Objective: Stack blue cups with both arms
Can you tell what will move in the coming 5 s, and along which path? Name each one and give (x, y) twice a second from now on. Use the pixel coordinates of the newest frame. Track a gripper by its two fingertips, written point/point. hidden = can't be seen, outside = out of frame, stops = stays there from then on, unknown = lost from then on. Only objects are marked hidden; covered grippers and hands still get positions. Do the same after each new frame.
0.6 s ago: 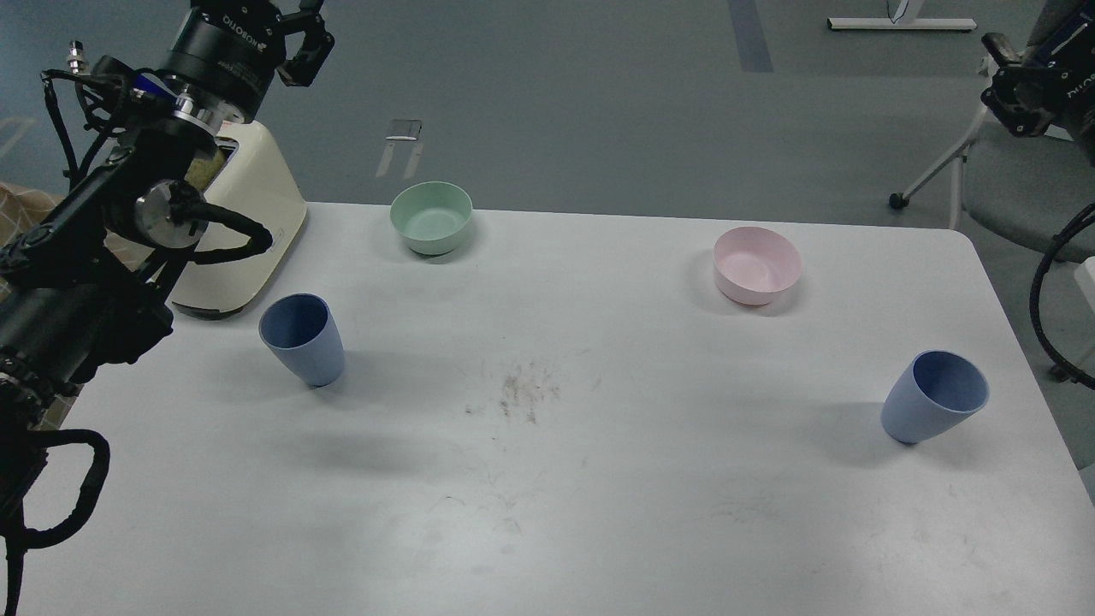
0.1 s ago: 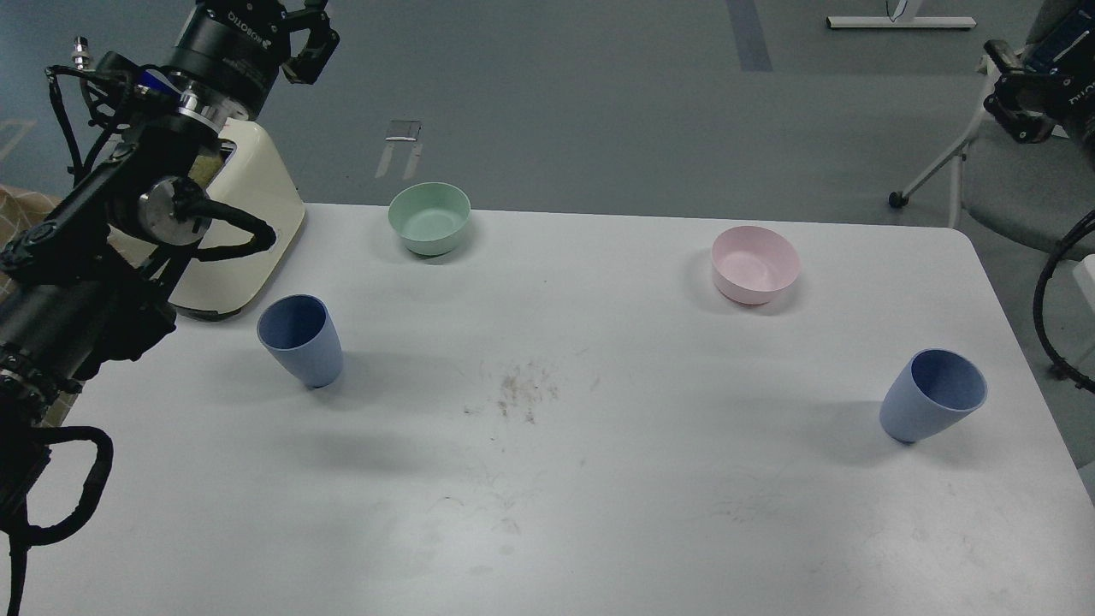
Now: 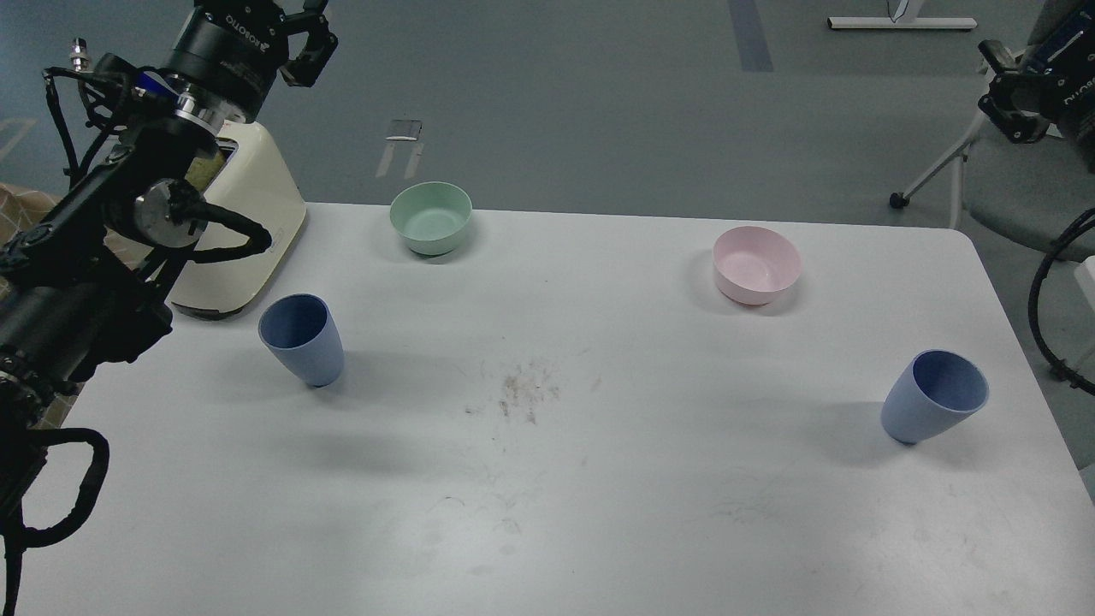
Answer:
blue cup: (303, 339) (303, 339) (303, 339) (308, 338) (314, 337) (327, 330) (468, 274) (568, 339) (564, 345) stops
robot's left gripper: outside outside (290, 144)/(265, 170) (285, 291)/(242, 276) (283, 312)/(267, 306) (295, 302)/(295, 302) (462, 227)/(462, 227) (570, 305)/(570, 305) (561, 309)/(561, 308) (580, 315)/(544, 269) (508, 13)/(477, 47)
robot's right gripper: outside/(996, 32) outside/(1020, 35) outside/(1042, 49) outside/(1075, 49) outside/(1089, 54) outside outside outside outside outside outside

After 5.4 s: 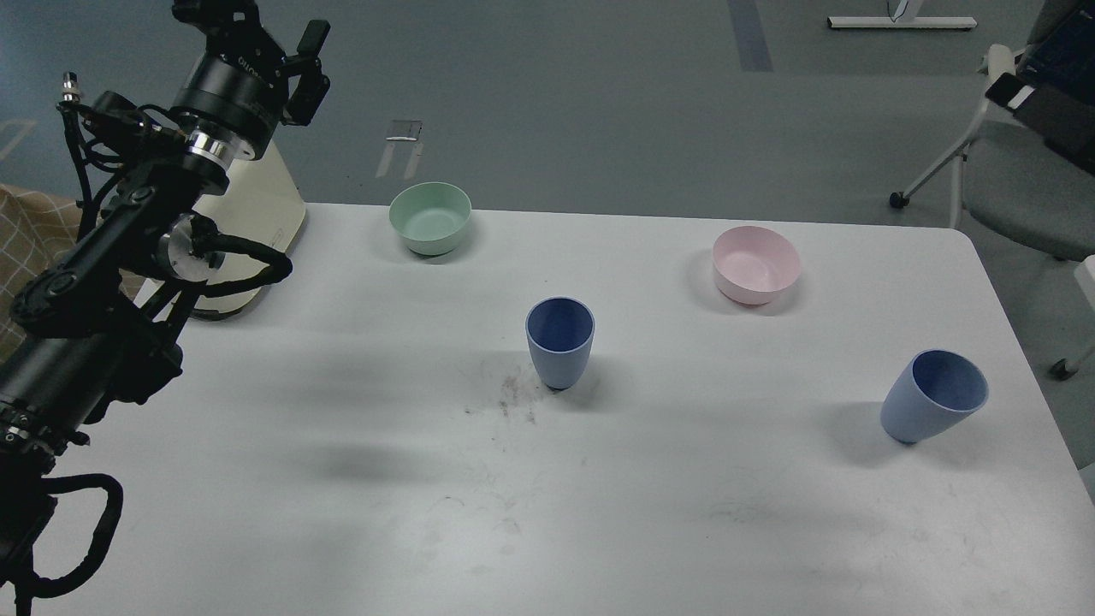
blue cup: (933, 395) (933, 395) (933, 395) (921, 397) (830, 356) (683, 288) (559, 255) (551, 292) (555, 300) (561, 313) (561, 313)
robot's left gripper: outside/(324, 16) outside/(324, 43) outside/(326, 40) outside/(327, 40) outside/(330, 37) outside/(322, 32) stops
robot's right gripper: (996, 85)/(1037, 119) (934, 289)/(1008, 284) (931, 351)/(985, 349) (935, 362)/(953, 362) (942, 359)/(942, 359) (841, 196)/(841, 196) (584, 229)/(584, 229) (573, 264)/(573, 264) (567, 275)/(585, 266) (553, 247)/(615, 222) outside

